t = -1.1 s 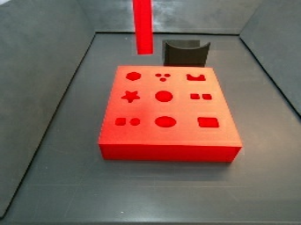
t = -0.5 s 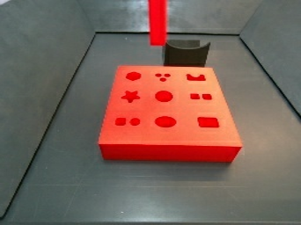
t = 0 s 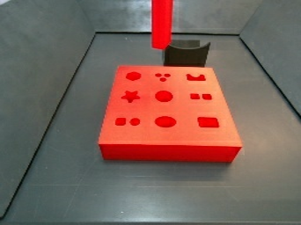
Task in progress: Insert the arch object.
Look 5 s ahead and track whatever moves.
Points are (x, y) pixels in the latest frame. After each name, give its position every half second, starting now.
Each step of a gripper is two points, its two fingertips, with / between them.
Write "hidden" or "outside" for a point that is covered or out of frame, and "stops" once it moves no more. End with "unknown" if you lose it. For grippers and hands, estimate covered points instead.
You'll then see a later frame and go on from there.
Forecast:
red arch peg: (162, 8) (164, 9) (172, 11) (183, 19) (192, 28) (200, 33) (200, 38) (202, 38) (204, 40) (203, 46) (198, 56)
gripper: outside outside outside outside (196, 2)/outside (206, 13)/(206, 7) (205, 21)/(203, 13) (209, 20)/(205, 13) (210, 25)/(205, 17) (207, 32)/(205, 25) (201, 45)/(199, 37)

